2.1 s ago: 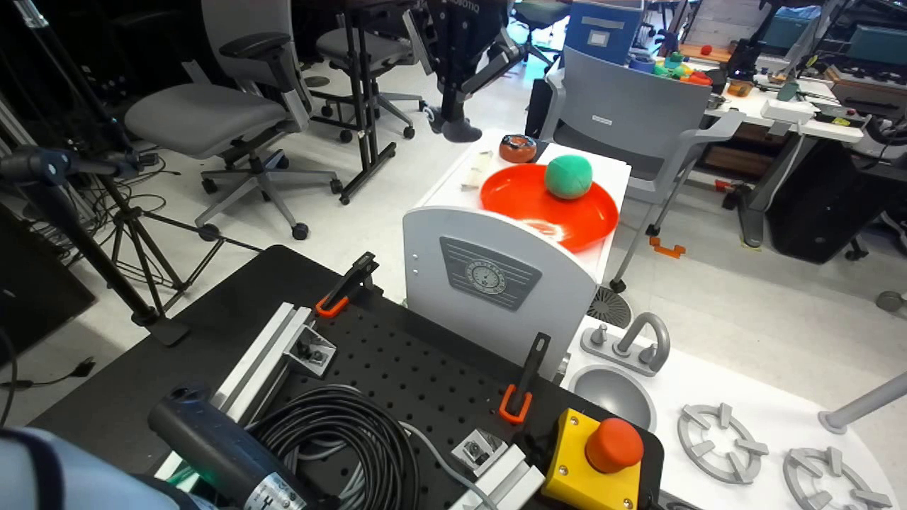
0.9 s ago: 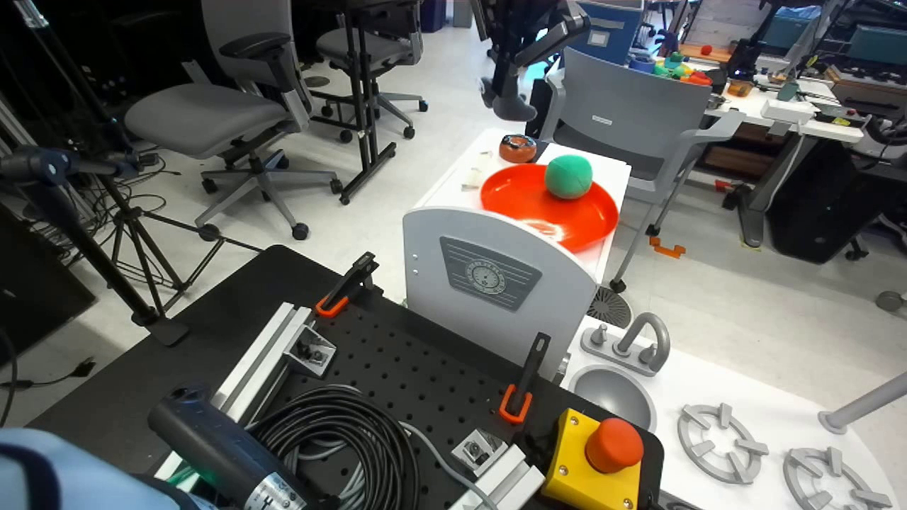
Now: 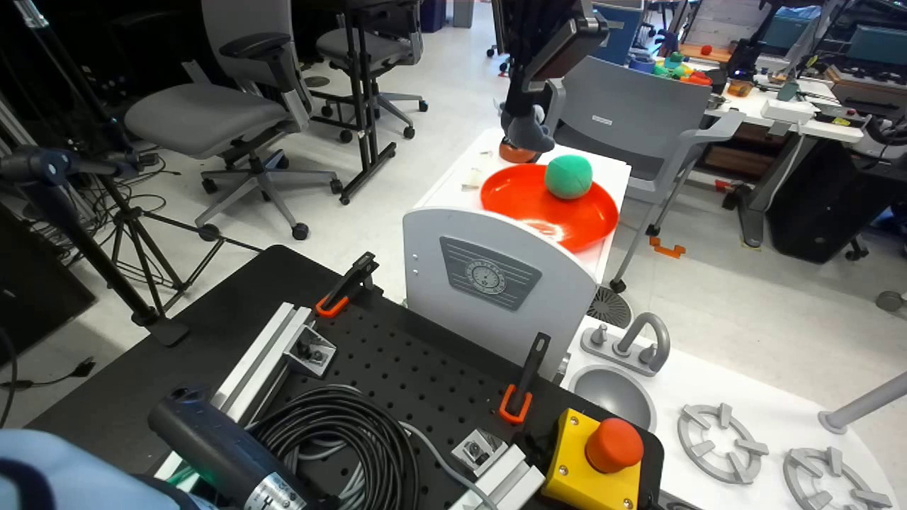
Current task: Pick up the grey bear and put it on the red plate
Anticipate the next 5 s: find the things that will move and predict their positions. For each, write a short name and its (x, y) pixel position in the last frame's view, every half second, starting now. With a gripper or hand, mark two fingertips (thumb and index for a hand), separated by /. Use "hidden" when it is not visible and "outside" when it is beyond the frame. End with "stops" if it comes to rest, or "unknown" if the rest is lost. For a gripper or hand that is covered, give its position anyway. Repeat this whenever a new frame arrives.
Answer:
grey plush bear: (527, 130) (535, 120) (542, 110) (541, 124) (532, 204) (578, 222) stops
gripper: (520, 115)/(519, 114) (537, 89)/(536, 89) (541, 86)/(540, 85) (542, 86)/(542, 86) (554, 87)/(536, 74) (572, 85)/(527, 55) (576, 83)/(525, 51) (567, 88)/(501, 58) stops

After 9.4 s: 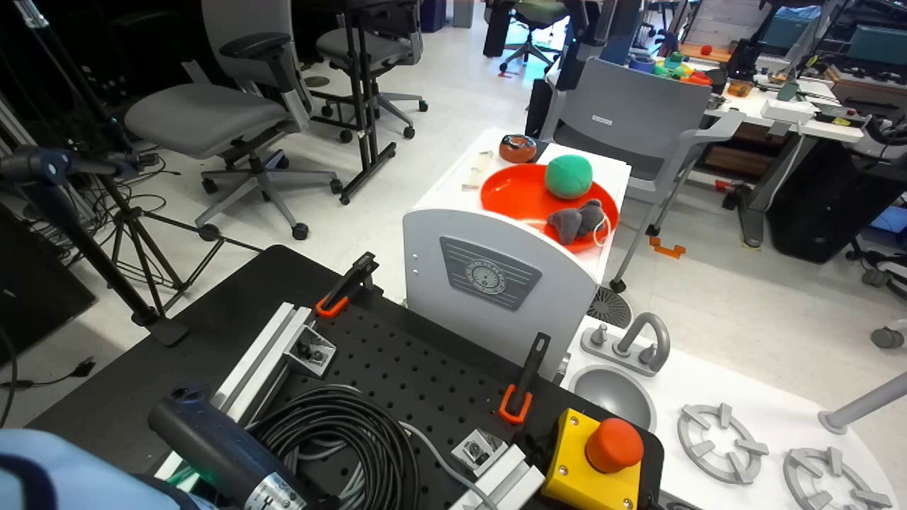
human hand: outside outside outside (877, 161)/(870, 168) (878, 160)/(871, 167) (884, 133)/(879, 127) (883, 128)/(871, 123) (880, 127)/(867, 124) (878, 130)/(867, 123) (880, 133)/(869, 125) (882, 135)/(871, 127)

